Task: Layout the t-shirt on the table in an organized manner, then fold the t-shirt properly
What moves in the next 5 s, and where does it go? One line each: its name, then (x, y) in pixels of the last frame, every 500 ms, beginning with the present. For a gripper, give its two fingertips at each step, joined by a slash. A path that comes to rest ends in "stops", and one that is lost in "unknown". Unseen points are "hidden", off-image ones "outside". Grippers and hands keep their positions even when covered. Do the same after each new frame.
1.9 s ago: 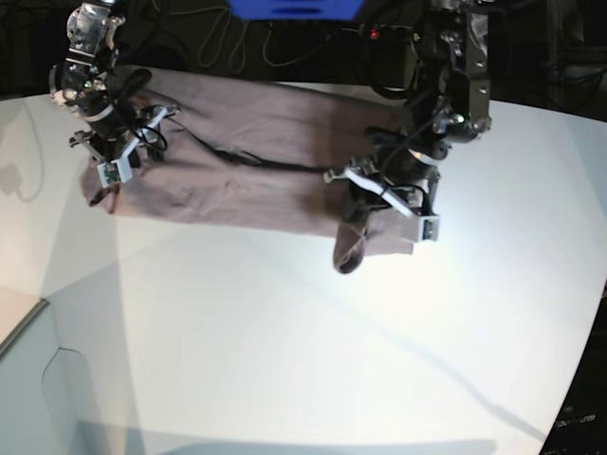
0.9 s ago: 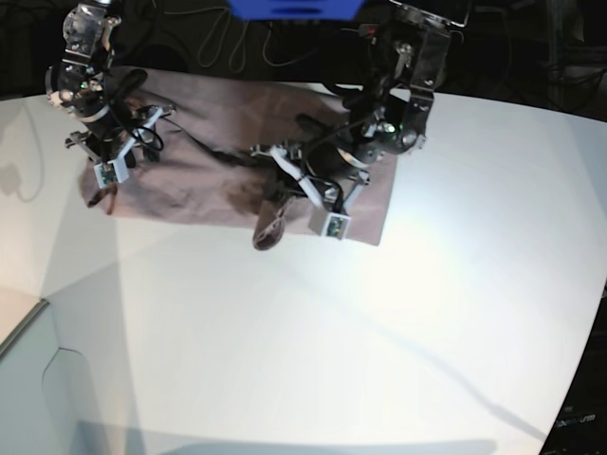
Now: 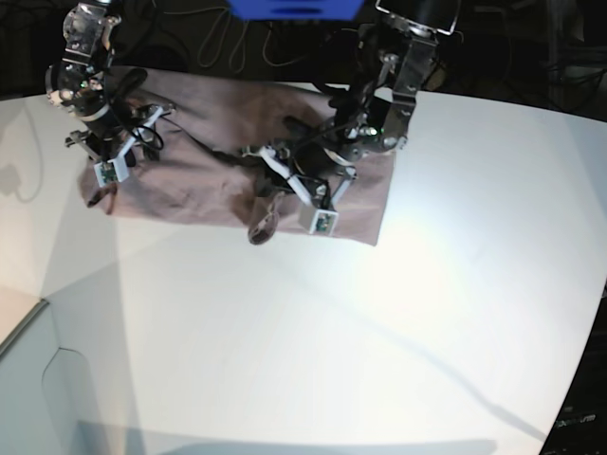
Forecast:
robot's left gripper: (269, 192)/(260, 190) (277, 210)/(251, 202) (312, 173)/(287, 164) (248, 151)/(227, 134) (356, 211)/(331, 203) (415, 208)/(387, 209) (408, 207)/(381, 210) (407, 205)/(379, 207) (407, 196)/(380, 197) stops
robot's right gripper: (155, 158)/(136, 163) (155, 158)/(135, 163) (155, 158)/(135, 163) (155, 158)/(135, 163) (143, 163)/(121, 167) (116, 168)/(84, 172) (119, 159)/(89, 160) (121, 176)/(92, 176) (125, 186)/(117, 186) (119, 186)/(116, 186) (167, 203)/(163, 204)

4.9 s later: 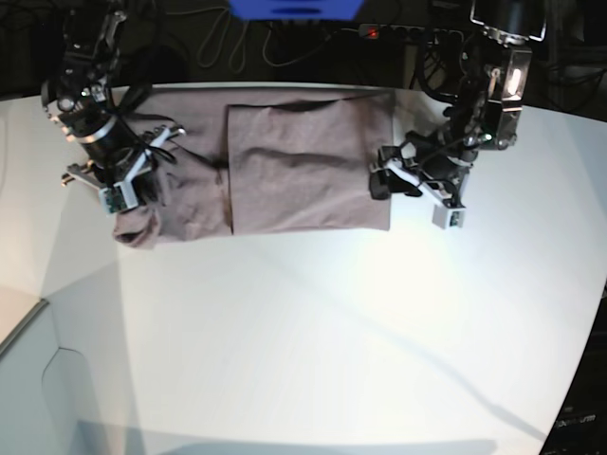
mauve t-shirt: (253, 162) (273, 162) (297, 162) (315, 164) (317, 164) (323, 164) stops
robot's left gripper: (406, 192)/(378, 194) (406, 192)/(378, 193) (405, 188)/(377, 190) (405, 188)/(377, 190) (462, 178)/(449, 181) (430, 173)/(430, 173) (462, 177)/(461, 177) (494, 178)/(475, 186) (495, 187)/(475, 196) (504, 180)/(484, 190) (529, 178)/(510, 190)
robot's right gripper: (153, 198)/(149, 200) (230, 198)/(225, 201) (306, 189)/(302, 193) (363, 199)/(360, 203) (355, 195)/(352, 199) (385, 191)/(382, 195) (387, 189)/(384, 194) (384, 188)/(359, 220) (333, 147)/(306, 175) (336, 135)/(311, 163) (362, 74)/(343, 105)

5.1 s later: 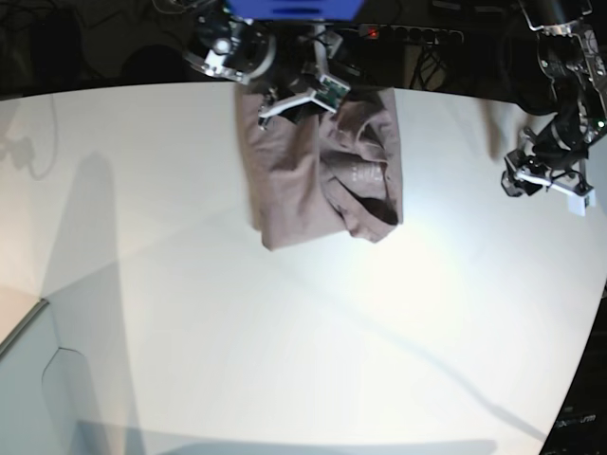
robot's left gripper: (528, 178)/(509, 190) (527, 180)/(509, 192) (521, 196)/(489, 210) (473, 225)/(437, 234) (411, 224)/(374, 231) (394, 229)/(391, 230) (433, 221)/(432, 222) (441, 208)/(418, 217) (454, 180)/(424, 194) (416, 183)/(384, 196) (407, 213)/(377, 228)
robot's right gripper: (352, 68)/(333, 100) (343, 113)/(320, 144) (393, 93)/(375, 126) (356, 131)/(334, 163) (293, 163)/(266, 190) (291, 162)/(264, 189) (291, 161)/(264, 188) (291, 159)/(264, 185) (291, 164)/(264, 191) (277, 170)/(249, 195) (234, 178)/(205, 200)

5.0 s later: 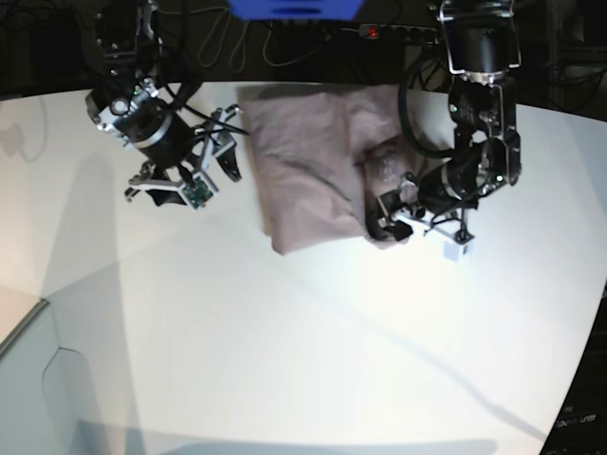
mauve t-shirt: (329, 164) (323, 168) (318, 172) stops
robot's left gripper: (407, 213)/(377, 228) (387, 221)/(356, 235) (358, 273)/(322, 283) (416, 253)/(377, 266) (423, 158)/(383, 169) (404, 147)/(404, 147) (414, 134)/(414, 134) (409, 141)/(408, 141) (408, 144)/(408, 144) (403, 196)/(403, 196) (415, 135)/(415, 135)
robot's right gripper: (234, 178)/(205, 200) (201, 183)/(170, 202) (153, 182)/(121, 196) (146, 162)/(115, 175) (159, 148)/(129, 160) (159, 146)/(129, 158) (160, 151)/(129, 163) (160, 159)/(129, 170) (160, 162)/(129, 174) (160, 162)/(129, 173) (161, 167)/(130, 179)

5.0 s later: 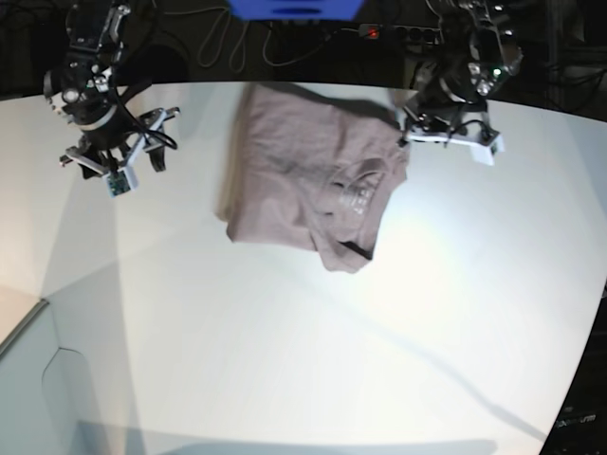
mauve t-shirt: (316, 172) (316, 172) (301, 193) (293, 213) (290, 217) (290, 217) (296, 220) (303, 224) stops
robot's left gripper: (415, 135)/(415, 135) (391, 124)/(391, 124) (385, 182)/(385, 182) (371, 238)/(371, 238) (377, 248)/(377, 248) (388, 221)/(388, 221) (381, 215)/(381, 215) (401, 222)/(401, 223) (431, 172)/(430, 172) (403, 65)/(403, 65) (411, 7)/(411, 7)
robot's right gripper: (161, 167)/(130, 179) (168, 165)/(137, 178) (167, 162)/(137, 174) (163, 160)/(133, 173) (170, 174)/(139, 186) (170, 207)/(157, 212) (230, 182)/(220, 188) (202, 186)/(192, 192) (124, 146)/(122, 147) (127, 74)/(126, 74) (169, 23)/(168, 23)

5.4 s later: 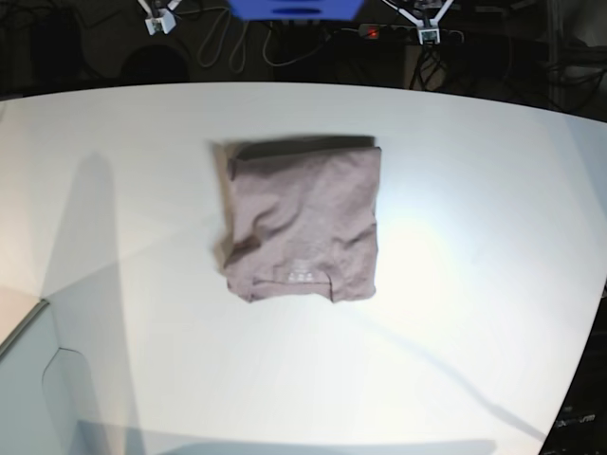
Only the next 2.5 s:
robot's left gripper: (417, 0)/(417, 0) (432, 11)/(432, 11) (421, 7)/(420, 7) (420, 9)/(419, 9) (420, 9)/(420, 9) (411, 16)/(411, 16)

